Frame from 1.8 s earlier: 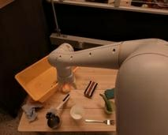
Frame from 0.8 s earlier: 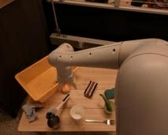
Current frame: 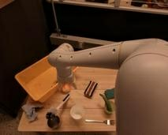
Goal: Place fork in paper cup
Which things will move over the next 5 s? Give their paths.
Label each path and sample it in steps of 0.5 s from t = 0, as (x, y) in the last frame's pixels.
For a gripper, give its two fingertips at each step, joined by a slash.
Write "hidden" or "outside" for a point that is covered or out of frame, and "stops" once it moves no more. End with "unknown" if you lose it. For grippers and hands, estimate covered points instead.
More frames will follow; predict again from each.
robot's right gripper: (59, 89)/(76, 87) (59, 89)/(76, 87) (59, 89)/(76, 87) (59, 89)/(76, 87) (61, 87)/(77, 87) (72, 86)/(88, 90) (78, 88)/(94, 94) (78, 88)/(94, 94) (83, 90)/(99, 97) (90, 94)/(106, 102) (101, 98)/(118, 106)

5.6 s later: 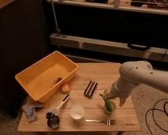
robot's right gripper: (104, 96)/(121, 103) (117, 96)/(134, 102) (119, 99)/(134, 104) (119, 111)/(132, 113) (123, 113)/(133, 117) (120, 115)/(128, 119) (116, 115)/(125, 119) (114, 115)/(123, 119) (112, 116)/(121, 120) (109, 118)/(118, 122) (107, 118)/(116, 122)

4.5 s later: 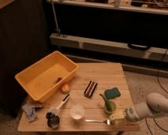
metal fork: (100, 122) (100, 122) (100, 122) (100, 121) (101, 120) (101, 119) (103, 112) (105, 105) (103, 103) (97, 107) (92, 110)
robot's right gripper: (109, 118)/(118, 122) (107, 118)/(116, 122) (106, 117)/(115, 121) (107, 118)/(113, 121) (112, 119)/(112, 120) (113, 116)/(114, 117) (120, 108)/(121, 108) (126, 100)/(127, 101) (117, 100)/(118, 100) (110, 103)/(111, 103) (105, 105)/(106, 105)

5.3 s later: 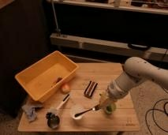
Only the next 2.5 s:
metal fork: (89, 110) (86, 110) (82, 110) (81, 111) (81, 112) (84, 113)
robot's right gripper: (101, 104)/(102, 104) (98, 103)/(99, 103) (93, 103)/(94, 103) (88, 104)/(96, 104) (80, 105)/(100, 103) (78, 105)/(98, 105)

